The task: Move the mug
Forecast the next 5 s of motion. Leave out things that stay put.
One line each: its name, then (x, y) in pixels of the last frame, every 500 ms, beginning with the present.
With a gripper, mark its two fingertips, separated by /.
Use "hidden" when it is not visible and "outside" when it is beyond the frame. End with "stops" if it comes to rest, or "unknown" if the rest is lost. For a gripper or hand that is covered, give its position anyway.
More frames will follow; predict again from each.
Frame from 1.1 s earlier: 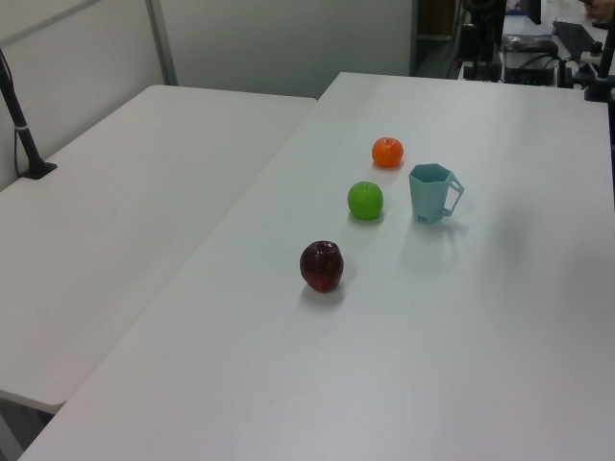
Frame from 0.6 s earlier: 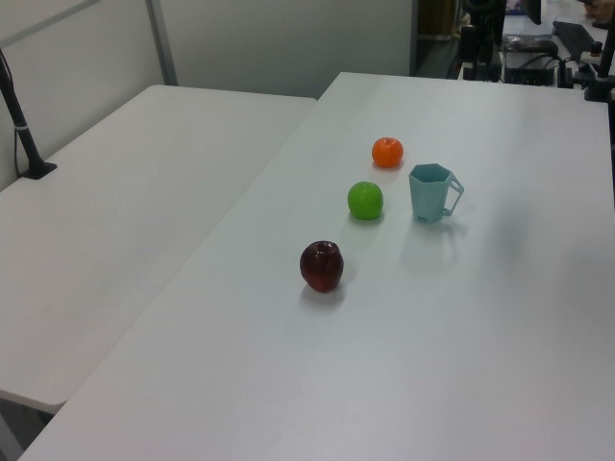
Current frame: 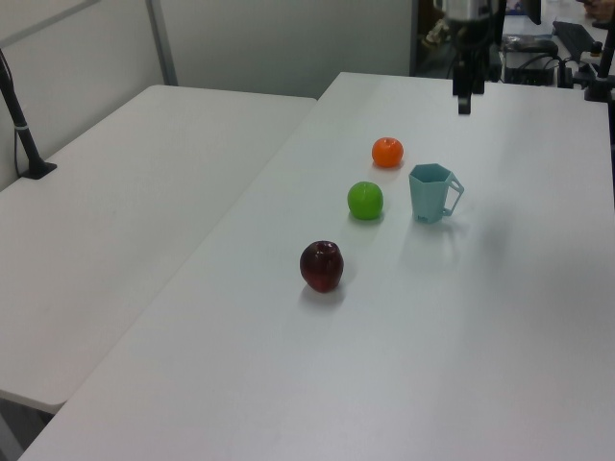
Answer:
teal hexagonal mug: (432, 193) (432, 193) (432, 193) (430, 193) (423, 193) (416, 172) (402, 128) (392, 139) (389, 156) (387, 164) (387, 164)
gripper: (478, 97)/(465, 115) (468, 154)/(459, 176) (466, 188)/(459, 208) (461, 197)/(458, 207) (459, 200)/(457, 205) (451, 181)/(449, 187) (438, 132)/(434, 136) (422, 149)/(418, 153) (423, 168)/(419, 172) (418, 170)/(414, 175) (420, 145)/(405, 162)

